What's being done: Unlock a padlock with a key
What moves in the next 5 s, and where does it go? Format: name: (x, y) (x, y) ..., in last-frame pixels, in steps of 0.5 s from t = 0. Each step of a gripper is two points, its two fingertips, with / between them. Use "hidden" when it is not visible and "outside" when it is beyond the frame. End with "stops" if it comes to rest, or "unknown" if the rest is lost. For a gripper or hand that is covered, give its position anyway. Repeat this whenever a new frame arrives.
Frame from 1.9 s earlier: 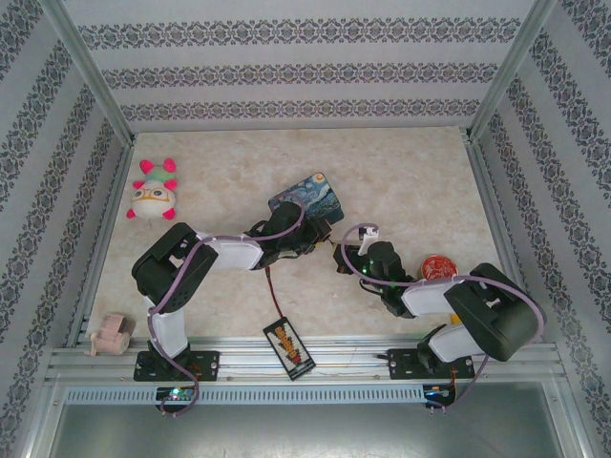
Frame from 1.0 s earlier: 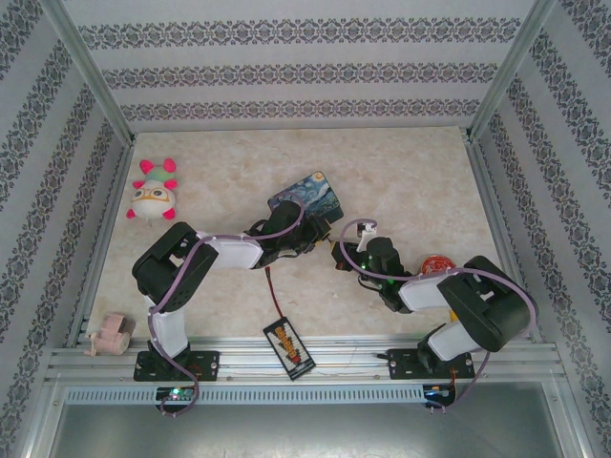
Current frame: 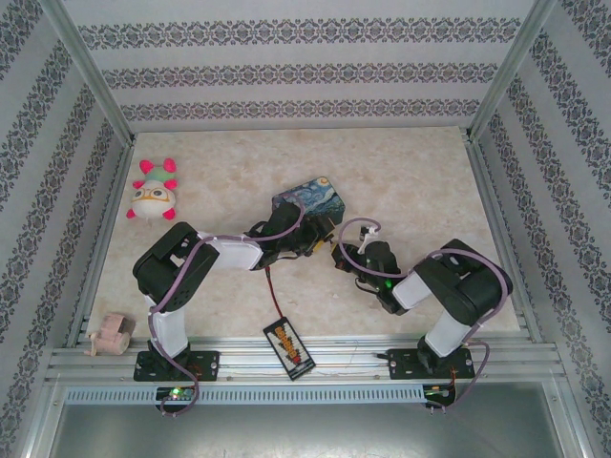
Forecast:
small brass padlock: (327, 230) (323, 231) (321, 232) (320, 231) (320, 230) (321, 229) (322, 228) (320, 230) (316, 233) stops
small key with ring: (333, 242) (331, 244) (329, 244) (327, 244) (325, 242) (325, 241) (325, 240) (323, 242) (321, 245) stops
robot's left gripper: (326, 240)/(336, 228) (316, 246)/(334, 229) (312, 245)/(328, 233) (316, 238)/(330, 230) (318, 233)/(329, 227) (321, 230)/(328, 226) (324, 228)/(325, 227) (321, 230)/(322, 229) (318, 236)/(319, 235) stops
robot's right gripper: (333, 244)/(334, 244) (332, 244)/(332, 244) (330, 244)/(331, 244) (329, 242)/(330, 243) (327, 240)/(327, 240) (326, 238)/(326, 239) (325, 239)/(325, 240) (324, 240)/(325, 240) (322, 245)/(322, 245) stops

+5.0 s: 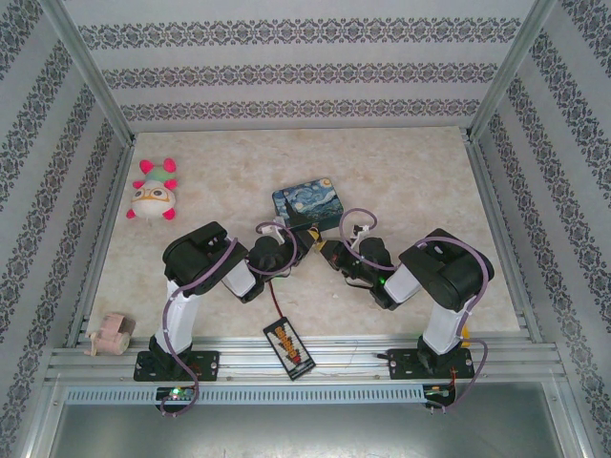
blue Starry Night tin box: (308, 206) (308, 206) (306, 203) (315, 208) (323, 214) stops
small brass padlock: (314, 235) (314, 235) (313, 233) (318, 238) (324, 243) stops
small key with ring: (318, 244) (318, 244) (316, 242) (322, 247) (327, 251) (327, 253) stops
robot's left gripper: (318, 236)/(318, 235) (318, 236)/(319, 235) (317, 234)/(318, 233) (321, 237)/(322, 236) (327, 244)/(328, 243) (327, 245)/(328, 244) (327, 245)/(328, 244) (327, 245)/(328, 243) (327, 247)/(333, 241) (321, 245)/(331, 239) (322, 243)/(334, 240)
robot's right gripper: (319, 242)/(319, 242) (319, 242)/(320, 242) (316, 240)/(317, 241) (319, 240)/(324, 245) (329, 244)/(334, 248) (330, 257)/(334, 260) (327, 257)/(329, 258) (330, 254)/(330, 255) (328, 247)/(329, 247) (340, 249)/(340, 249) (363, 242)/(364, 243)

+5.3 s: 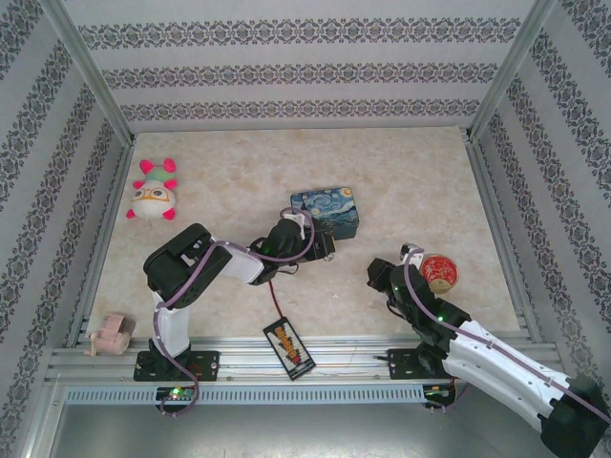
robot's right gripper: (373, 258)/(375, 259) (366, 260)/(370, 261) (362, 256)/(366, 257) (358, 250)/(359, 250) (341, 247)/(342, 247) (340, 247)/(341, 247) (341, 247)/(341, 247) (340, 256)/(344, 257) (333, 255)/(340, 255) stops

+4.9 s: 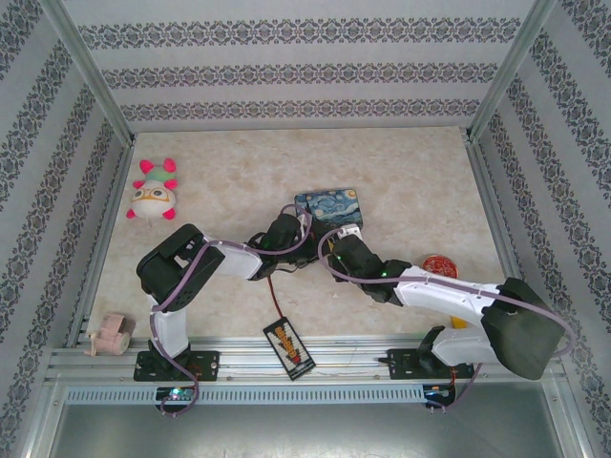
robot's right gripper: (333, 256)/(344, 253) (339, 259)/(349, 256) (338, 260)/(347, 257) (334, 262)/(343, 259) (330, 260)/(339, 256) (331, 257)/(339, 254) (331, 256)/(336, 254) (330, 255)/(333, 254) stops

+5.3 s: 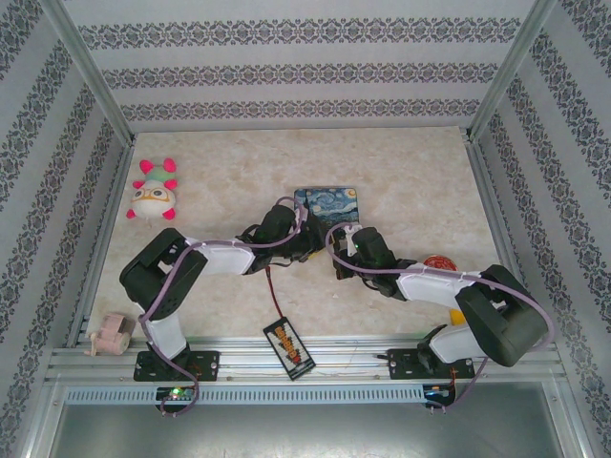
robot's left gripper: (325, 247)/(336, 240) (306, 234)/(329, 224) (274, 224)/(303, 217) (267, 208)/(298, 205) (267, 211)/(298, 208) (268, 211)/(299, 208) (271, 206)/(302, 202) (275, 212)/(305, 209) stops
robot's right gripper: (335, 253)/(335, 253) (335, 254)/(336, 254) (337, 253)/(337, 253) (337, 253)/(337, 253) (336, 254)/(343, 254) (348, 249)/(362, 252) (344, 241)/(360, 245) (337, 243)/(352, 245) (338, 243)/(349, 245) (339, 242)/(340, 242) (338, 242)/(339, 242)

